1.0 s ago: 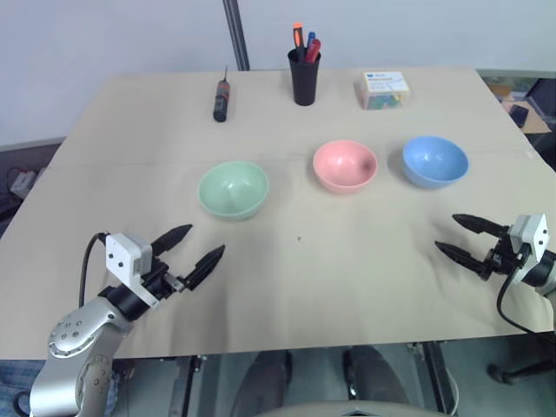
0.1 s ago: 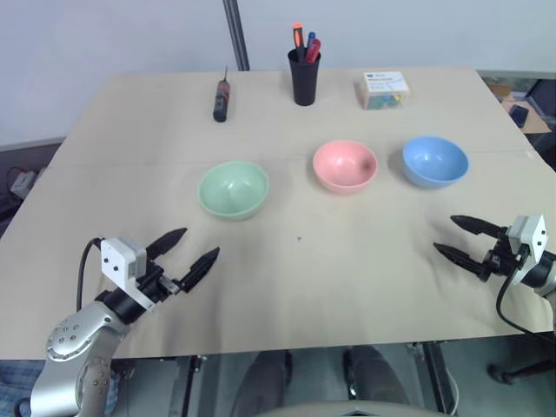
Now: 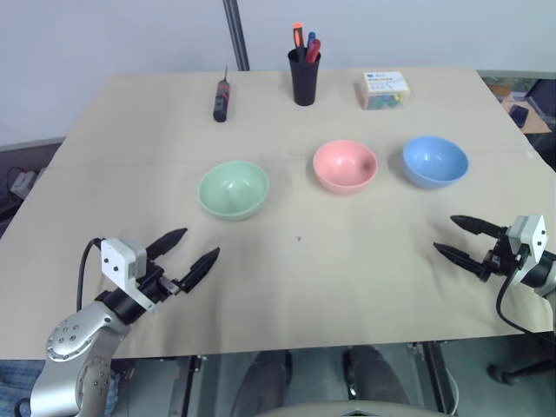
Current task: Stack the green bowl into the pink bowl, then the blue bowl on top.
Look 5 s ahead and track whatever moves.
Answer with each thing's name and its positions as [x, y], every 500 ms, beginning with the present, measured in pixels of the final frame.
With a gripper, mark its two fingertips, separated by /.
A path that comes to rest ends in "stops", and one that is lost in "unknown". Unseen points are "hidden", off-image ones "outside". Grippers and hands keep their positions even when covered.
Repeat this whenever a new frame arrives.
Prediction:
pink bowl: [345, 167] [345, 167] [345, 167] [345, 167] [349, 160] [350, 179] [351, 199] [352, 210] stops
left gripper: [187, 228]/[220, 248] [187, 222]/[220, 241] [187, 216]/[221, 236] [192, 226]/[226, 249] [192, 228]/[227, 253] [199, 225]/[232, 251] [207, 222]/[237, 249] [204, 206]/[236, 230] [181, 162]/[220, 179] [242, 156]/[268, 184] [249, 188]/[272, 215]
right gripper: [450, 217]/[434, 243] [432, 199]/[415, 227] [397, 182]/[384, 215] [347, 172]/[345, 205] [346, 182]/[339, 193] [345, 189]/[340, 212] [344, 197]/[342, 232] [373, 166]/[363, 207] [436, 175]/[426, 213] [440, 178]/[427, 215] [441, 176]/[429, 215]

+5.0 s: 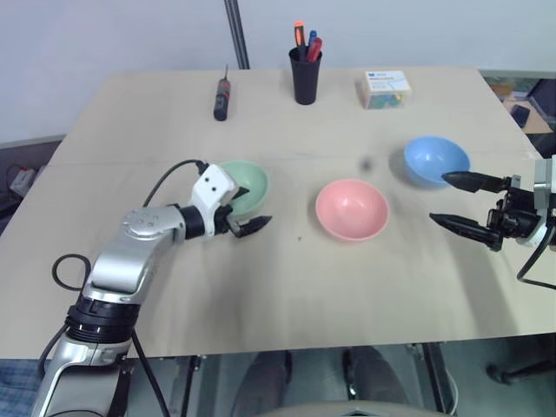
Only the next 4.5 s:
green bowl: [233, 190] [230, 183] [271, 165] [354, 184] [356, 207] stops
blue bowl: [435, 162] [435, 162] [435, 162] [435, 162] [435, 162] [435, 162] [433, 161] [419, 162] [391, 178] [363, 194]
left gripper: [249, 190]/[272, 217] [246, 191]/[262, 205] [280, 183]/[291, 191] [356, 204]/[358, 222] [356, 185]/[357, 219] [275, 129]/[300, 164] [198, 180]/[226, 208] [203, 189]/[228, 220] [217, 183]/[241, 216] [231, 178]/[254, 211]
right gripper: [441, 176]/[429, 215] [440, 177]/[427, 216] [435, 178]/[424, 217] [432, 179]/[422, 218] [432, 175]/[419, 213] [429, 158]/[410, 191] [416, 169]/[400, 190] [409, 170]/[399, 182] [388, 168]/[382, 189] [367, 167]/[365, 197]

